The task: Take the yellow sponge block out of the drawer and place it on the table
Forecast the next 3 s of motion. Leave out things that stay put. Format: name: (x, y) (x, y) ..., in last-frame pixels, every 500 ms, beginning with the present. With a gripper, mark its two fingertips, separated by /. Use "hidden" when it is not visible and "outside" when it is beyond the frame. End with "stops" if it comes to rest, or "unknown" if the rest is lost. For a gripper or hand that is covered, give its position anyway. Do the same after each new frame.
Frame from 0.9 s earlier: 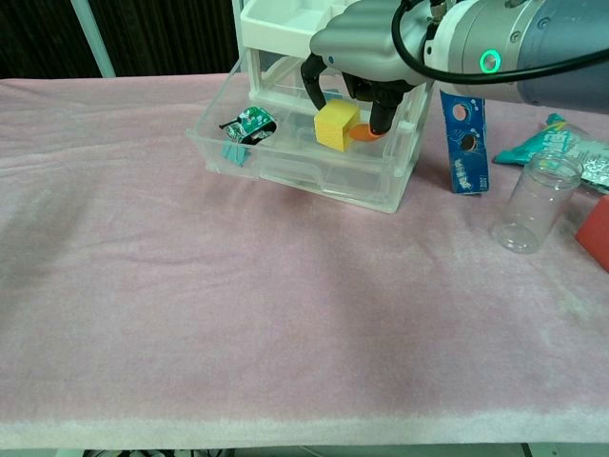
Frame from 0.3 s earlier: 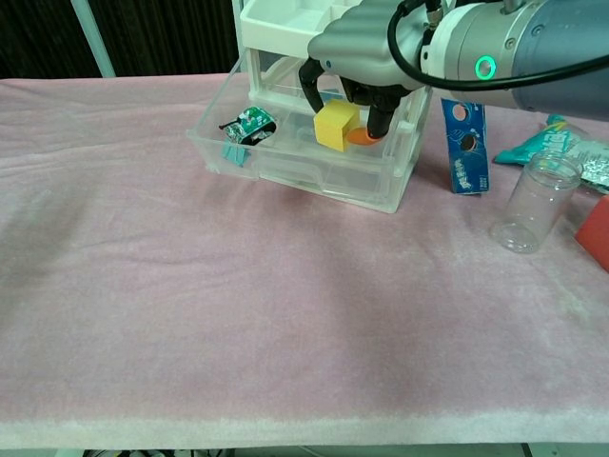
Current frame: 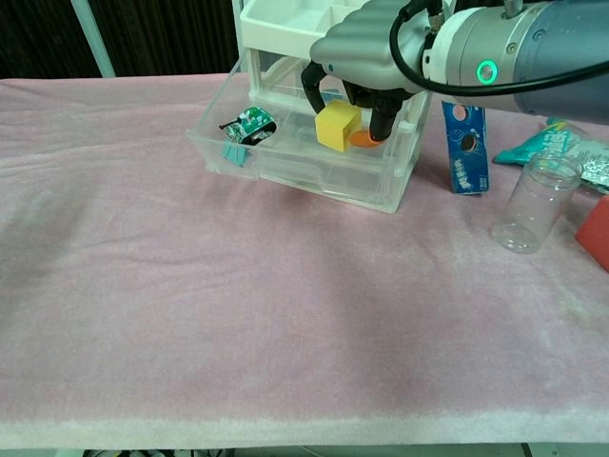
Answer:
yellow sponge block: (338, 125) (341, 128) (344, 111) (368, 12) hidden (587, 238) (576, 267)
robot gripper: (323, 117)/(350, 138) (326, 119)/(348, 139) (330, 101)/(352, 123) (357, 0)/(383, 17) outside (575, 227)/(607, 251) (561, 243)/(598, 275)

